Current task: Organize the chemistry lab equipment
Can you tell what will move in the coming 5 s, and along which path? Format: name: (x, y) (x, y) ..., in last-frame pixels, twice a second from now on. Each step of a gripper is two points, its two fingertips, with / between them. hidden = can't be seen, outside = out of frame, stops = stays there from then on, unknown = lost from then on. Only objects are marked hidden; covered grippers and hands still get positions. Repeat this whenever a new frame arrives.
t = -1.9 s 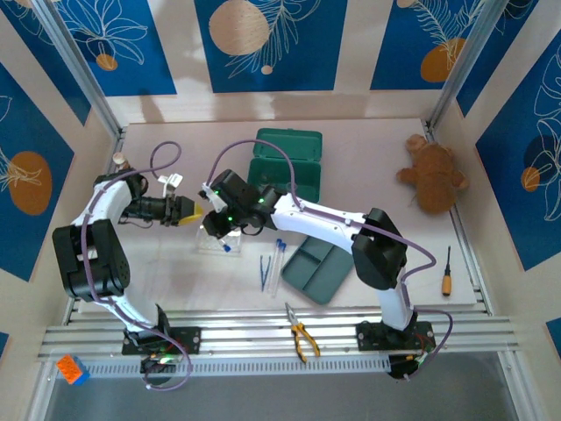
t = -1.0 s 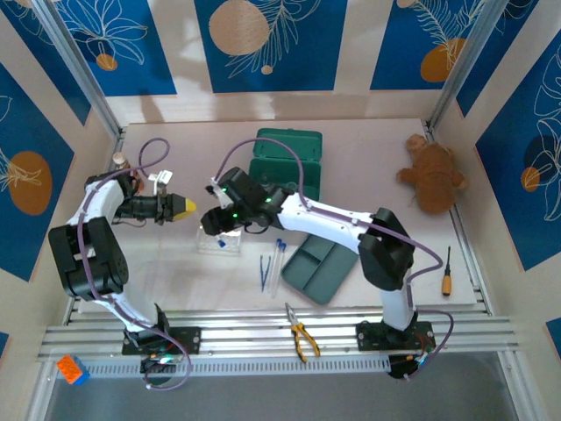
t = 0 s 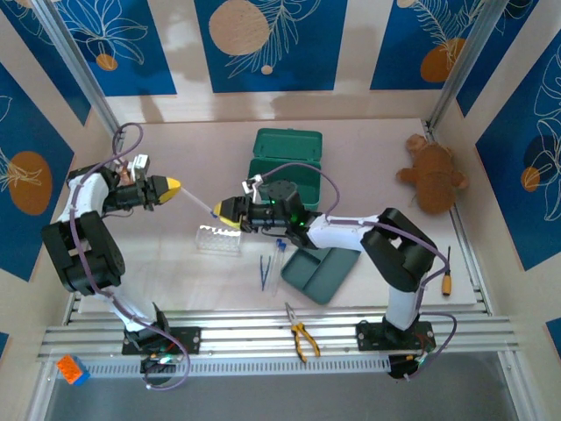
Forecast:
clear test tube with blue cap: (195, 199) (191, 196) (187, 193) (185, 191) (184, 189) (184, 189) (183, 188) (183, 187) (183, 185) (192, 182) (212, 175)
robot's left gripper: (179, 187)/(179, 186) (176, 186)/(176, 185) (173, 183)/(172, 182) (170, 181)/(170, 180) (169, 180)/(169, 179) (169, 179)/(168, 179) (168, 178)/(167, 177) (167, 178)/(167, 177) (167, 178)/(166, 177) (168, 181)/(166, 177) (171, 198)/(171, 191)
robot's right gripper: (215, 211)/(222, 217) (203, 207)/(206, 213) (198, 208)/(201, 213) (198, 209)/(200, 214) (197, 207)/(200, 212) (197, 202)/(200, 206) (192, 200)/(195, 204) (194, 197)/(197, 201) (195, 195)/(197, 198) (203, 197)/(205, 199) (223, 181)/(228, 183)

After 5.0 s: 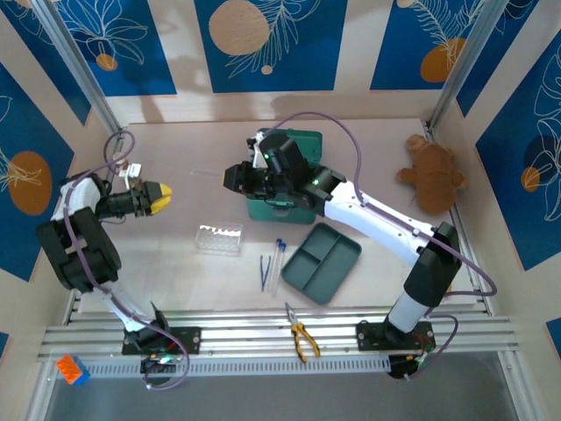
clear test tube with blue cap: (212, 175) (213, 188) (228, 215) (230, 216) (233, 217) (235, 219) (235, 220) (236, 221) (236, 220) (234, 217) (239, 220)
robot's left gripper: (170, 199)/(171, 192) (156, 203)/(165, 199) (165, 211)/(176, 209) (178, 220)/(190, 219) (190, 223)/(201, 224) (194, 224)/(205, 225) (198, 225)/(209, 226) (203, 226)/(213, 228) (208, 228)/(219, 230) stops
robot's right gripper: (223, 181)/(228, 182) (208, 190)/(214, 188) (227, 218)/(232, 215) (239, 222)/(244, 219) (242, 219)/(246, 215) (240, 221)/(244, 217) (242, 224)/(246, 220) (243, 226)/(248, 222) (242, 225)/(247, 221) (239, 218)/(243, 214) (243, 222)/(248, 219)

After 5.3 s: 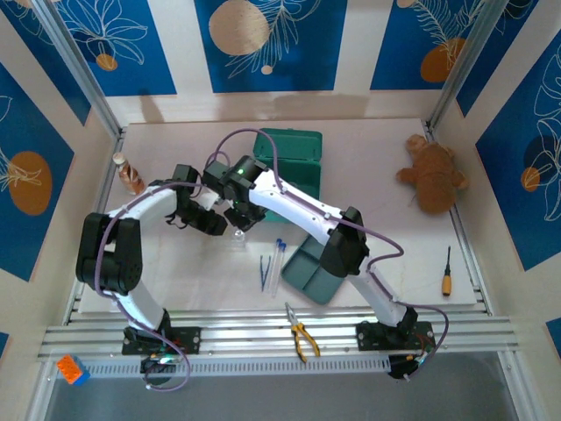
clear test tube rack: (224, 238) (235, 240) stops
robot's left gripper: (215, 227)/(225, 231) (227, 230)/(236, 236) (224, 225)/(233, 231) (210, 215)/(219, 220) (214, 213)/(224, 217) (222, 217)/(232, 222) (225, 218)/(234, 223) (207, 209)/(218, 213) (203, 215)/(214, 220) (204, 219)/(214, 223) (210, 226)/(220, 230)
robot's right gripper: (249, 225)/(254, 222) (258, 227)/(263, 223) (256, 227)/(261, 223) (257, 225)/(262, 222) (242, 228)/(246, 224) (238, 223)/(243, 219) (239, 222)/(243, 219) (250, 217)/(255, 214) (256, 217)/(261, 213) (254, 218)/(258, 215) (252, 220)/(257, 216)

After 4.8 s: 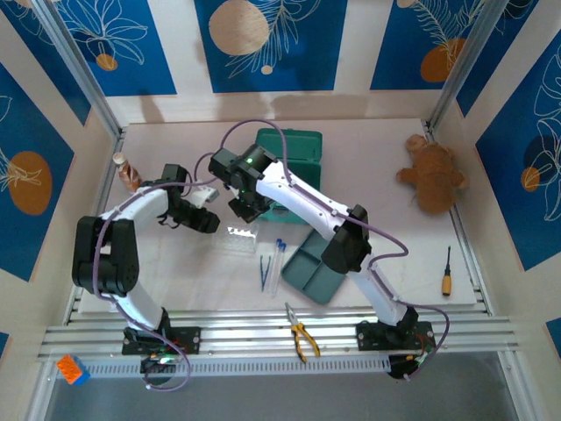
clear test tube with blue cap: (248, 215) (246, 217) (243, 219) (242, 221) stops
clear test tube rack: (236, 239) (236, 239) (236, 240) (236, 240) (232, 239) (226, 238) stops
robot's left gripper: (208, 224)/(218, 228) (212, 227)/(222, 231) (214, 227)/(224, 232) (214, 228)/(224, 232) (206, 226)/(217, 229) (201, 223)/(212, 227) (194, 212)/(206, 215) (185, 212)/(198, 214) stops
robot's right gripper: (252, 217)/(257, 214) (253, 220)/(257, 217) (248, 220)/(254, 215) (247, 212)/(260, 203) (268, 216)/(282, 211) (272, 245)/(279, 244) (273, 250)/(280, 250) (270, 246)/(278, 246) (270, 254)/(278, 254) stops

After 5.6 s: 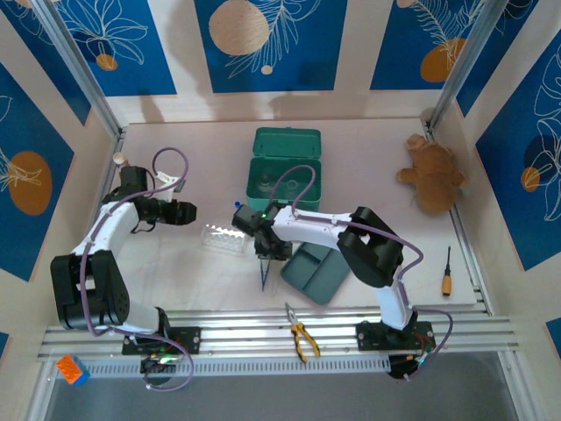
clear test tube with blue cap: (273, 266) (272, 265) (270, 263) (269, 250) (259, 244) (235, 242) (219, 241) (214, 238) (210, 236) stops
robot's left gripper: (184, 212)/(196, 214) (184, 212)/(196, 214) (184, 212)/(196, 214) (186, 213)/(198, 214) (189, 203)/(199, 205) (193, 208)/(201, 209) (192, 205)/(200, 207) (192, 209)/(200, 210) (194, 209)/(202, 211) stops
robot's right gripper: (273, 254)/(280, 254) (273, 254)/(280, 255) (274, 252)/(278, 252) (268, 235)/(273, 235) (260, 233)/(265, 232) (224, 230)/(228, 228) (210, 232)/(214, 229) (205, 231)/(209, 228) (200, 226)/(204, 224) stops

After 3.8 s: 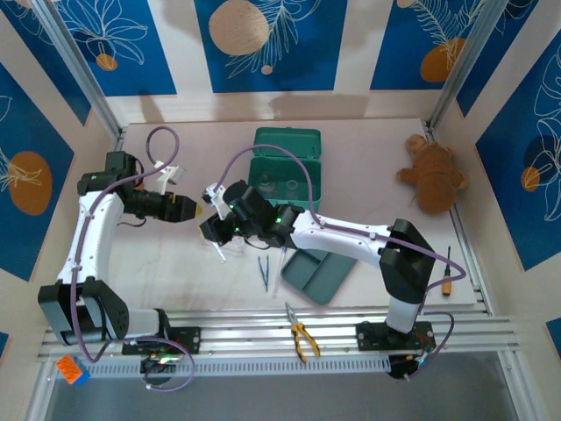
clear test tube with blue cap: (210, 236) (209, 236) (207, 235) (205, 235) (202, 233) (202, 227) (209, 220) (216, 213) (223, 210) (226, 211) (227, 217)
robot's left gripper: (193, 210)/(201, 212) (195, 209)/(201, 210) (197, 209)/(200, 209) (198, 208)/(199, 208) (194, 207)/(195, 207) (192, 199)/(193, 199) (200, 189)/(201, 189) (214, 190)/(215, 191) (221, 190)/(223, 191) (224, 190)/(225, 191) (226, 192)/(227, 194)
robot's right gripper: (202, 228)/(205, 225) (199, 227)/(202, 224) (198, 226)/(202, 224) (198, 226)/(202, 222) (205, 226)/(216, 218) (236, 230)/(248, 222) (260, 229)/(272, 222) (271, 228)/(284, 222) (274, 230)/(287, 223) (276, 230)/(290, 224) (278, 231)/(291, 225)

